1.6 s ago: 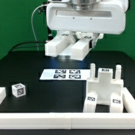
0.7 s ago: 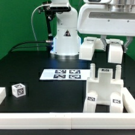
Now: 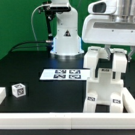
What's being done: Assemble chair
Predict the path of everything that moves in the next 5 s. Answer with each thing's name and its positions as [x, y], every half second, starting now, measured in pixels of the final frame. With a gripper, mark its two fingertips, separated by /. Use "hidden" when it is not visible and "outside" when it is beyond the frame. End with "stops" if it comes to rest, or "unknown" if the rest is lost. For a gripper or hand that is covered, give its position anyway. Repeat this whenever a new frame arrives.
white chair backrest: [105, 58] [105, 62] [105, 66] [103, 71] [102, 76] stops
white chair seat with legs: [104, 91] [104, 91] [103, 91] [101, 93] stops
gripper: [113, 60]/[124, 61] [113, 66]/[124, 67] [113, 69]/[124, 70] [111, 73]/[123, 74] [108, 73]/[126, 75] [103, 66]/[129, 69] [105, 39]/[131, 40] [106, 38]/[130, 38] [107, 39]/[130, 39] [104, 53]/[124, 54] [101, 60]/[120, 61]

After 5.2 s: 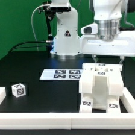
white cube nut with markers: hidden hidden hidden hidden [107, 55] [106, 42] [103, 42] [100, 42] [96, 46] [99, 49] [111, 51]
gripper: [100, 66]/[118, 67] [97, 71]/[113, 74] [99, 77]/[115, 80] [103, 78]/[110, 79] [103, 71]/[110, 72] [101, 45]/[109, 45] [98, 49]/[106, 48] [96, 44]/[105, 44] [88, 52]/[98, 52] [96, 50]/[107, 50] [103, 50]/[114, 50]

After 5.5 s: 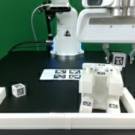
white cube nut with markers: [119, 60] [118, 61] [117, 62] [117, 63] [116, 61] [117, 64] [117, 65] stops
gripper: [112, 60]/[125, 61] [109, 65]/[121, 66] [111, 65]/[123, 66] [111, 66]/[123, 66] [110, 64]/[122, 64] [111, 67]/[123, 68] [111, 68]/[123, 68] [111, 68]/[123, 69] [104, 68]/[130, 69] [106, 63]/[132, 62] [107, 68]/[129, 68]

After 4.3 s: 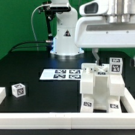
white chair backrest: [102, 78] [103, 78] [103, 78] [103, 78] [104, 78] [105, 78] [105, 78] [105, 78] [105, 78] [106, 78] [109, 78]
white chair seat with legs: [101, 93] [102, 93] [102, 93] [103, 93] [103, 93] [104, 93] [104, 93] [104, 93] [104, 93] [106, 93] [108, 94]
white cube nut with markers: [116, 66] [116, 66] [117, 66] [117, 65] [117, 65] [117, 66] [117, 66] [118, 66] [118, 65] [119, 65] [122, 66]
gripper: [103, 64]/[130, 64] [105, 67]/[131, 67] [112, 68]/[122, 68] [112, 68]/[123, 68] [113, 68]/[123, 69] [115, 67]/[122, 69] [107, 64]/[129, 67] [103, 65]/[129, 65] [109, 65]/[126, 65] [112, 65]/[124, 66] [113, 64]/[122, 67]

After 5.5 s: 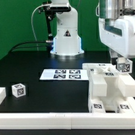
gripper: [116, 65]/[120, 68] [114, 63]/[129, 69] [112, 64]/outside [114, 66]/outside [118, 66]/[129, 67] [122, 66]/[131, 68] [121, 66]/[127, 68] [120, 66]/[126, 68] [116, 65]/[132, 70] [113, 65]/outside [110, 67]/outside

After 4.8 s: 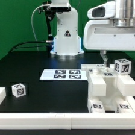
gripper: [110, 67]/outside [114, 67]/[131, 67] [119, 67]/[130, 68] [119, 67]/[126, 69] [120, 67]/[125, 69] [112, 66]/[134, 69] [111, 68]/outside [112, 69]/[131, 69] [119, 69]/[130, 70] [121, 69]/[128, 71] [123, 69]/[127, 71]

